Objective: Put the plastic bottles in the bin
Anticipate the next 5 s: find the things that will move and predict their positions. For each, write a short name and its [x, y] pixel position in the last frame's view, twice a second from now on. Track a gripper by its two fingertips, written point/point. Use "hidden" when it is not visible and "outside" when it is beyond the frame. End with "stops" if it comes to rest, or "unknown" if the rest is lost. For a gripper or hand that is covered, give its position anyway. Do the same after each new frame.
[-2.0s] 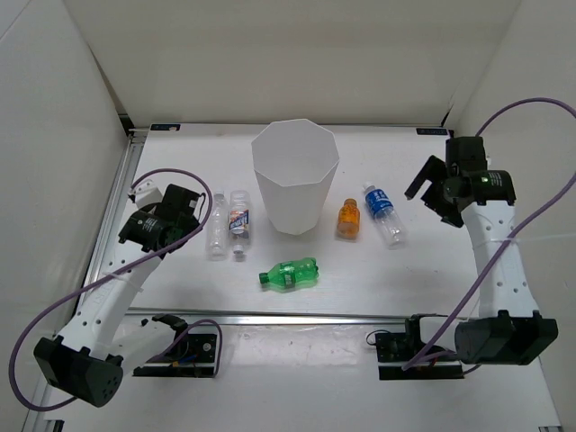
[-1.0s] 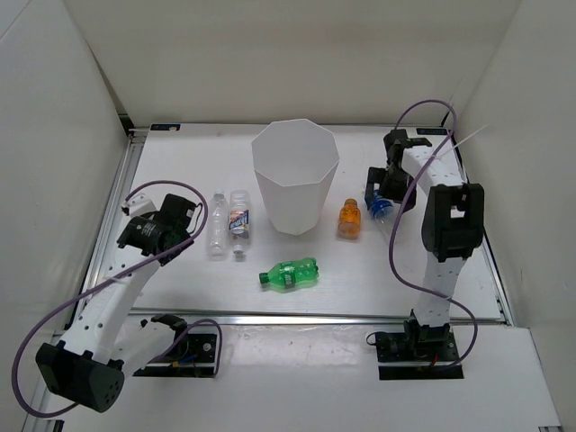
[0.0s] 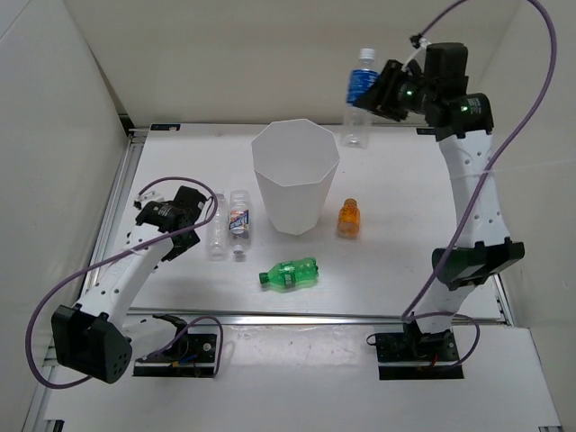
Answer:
blue-label water bottle: [360, 98] [288, 122] hidden hidden hidden hidden hidden hidden hidden hidden hidden
small orange bottle: [348, 219] [348, 219] [348, 219] [350, 220] [353, 215] [347, 89] hidden hidden hidden hidden hidden
clear unlabeled bottle: [218, 225] [218, 225] [218, 225] [218, 225] [218, 225] [218, 225] [218, 225] [218, 225] [218, 225] [206, 173] [214, 100]
robot's left gripper: [151, 264]/[180, 247] [154, 244]/[183, 225] [155, 235]/[184, 215] [156, 239]/[186, 221] [155, 243]/[184, 225] [156, 244]/[186, 226] [176, 224]/[206, 211] [195, 226]/[223, 216] [205, 235]/[229, 228] [194, 204]/[216, 195] [225, 105]/[251, 93]
robot's right gripper: [357, 103]/[368, 108] [293, 122]/[320, 128] [363, 154]/[389, 171] [342, 204]/[367, 218] [345, 217]/[363, 226] [323, 83]/[343, 88] [304, 135]/[334, 137] [317, 138]/[348, 138] [336, 145]/[368, 145] [342, 156]/[374, 157] [337, 158]/[368, 160]

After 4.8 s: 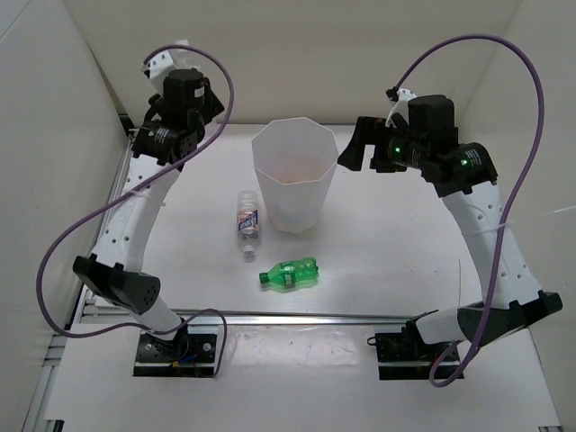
clear unlabeled bottle: [186, 83] [263, 130] [301, 160] [304, 168] [304, 168] [307, 168] [310, 167] stops
clear bottle with blue-orange label: [248, 225] [248, 225] [248, 225] [248, 225] [248, 225] [249, 226] [237, 221] [214, 155] [293, 101] [299, 152] [280, 163]
robot's left gripper: [188, 115]/[212, 100] [273, 123]/[306, 118] [188, 173]/[218, 159] [207, 234]/[231, 223] [224, 208]/[247, 197] [241, 216]/[264, 207] [240, 225]/[256, 219] [205, 153]/[222, 144] [292, 99]/[310, 96] [230, 121]/[258, 114] [163, 172]/[192, 156]
robot's right gripper: [340, 159]/[370, 160] [337, 157]/[367, 159] [338, 156]/[368, 158] [338, 155]/[369, 157] [343, 163]/[374, 166] [348, 164]/[379, 168] [350, 170]/[381, 174] [350, 173]/[380, 178] [349, 174]/[378, 179] [347, 181]/[376, 181] [295, 261]/[314, 233]

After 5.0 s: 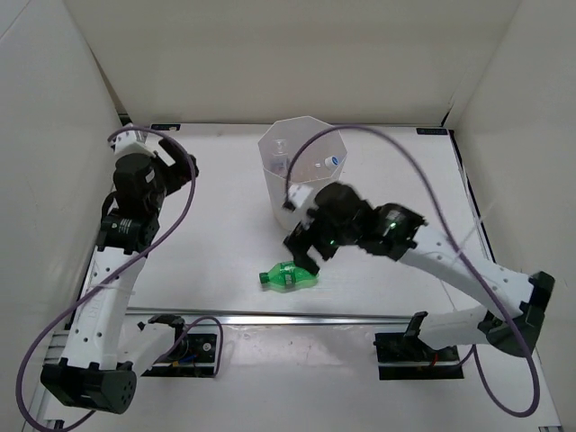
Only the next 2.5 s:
green soda bottle: [290, 273] [290, 273] [293, 279] [291, 277] [285, 204] [298, 129]
robot's left gripper: [163, 172]/[192, 157] [134, 219]/[163, 199] [133, 234]/[164, 214] [130, 239]/[161, 219] stops
robot's right gripper: [295, 261]/[314, 233] [277, 282]/[286, 251] [281, 292]/[292, 266] [278, 292]/[289, 275] [220, 208]/[238, 189] [294, 115]/[322, 109]

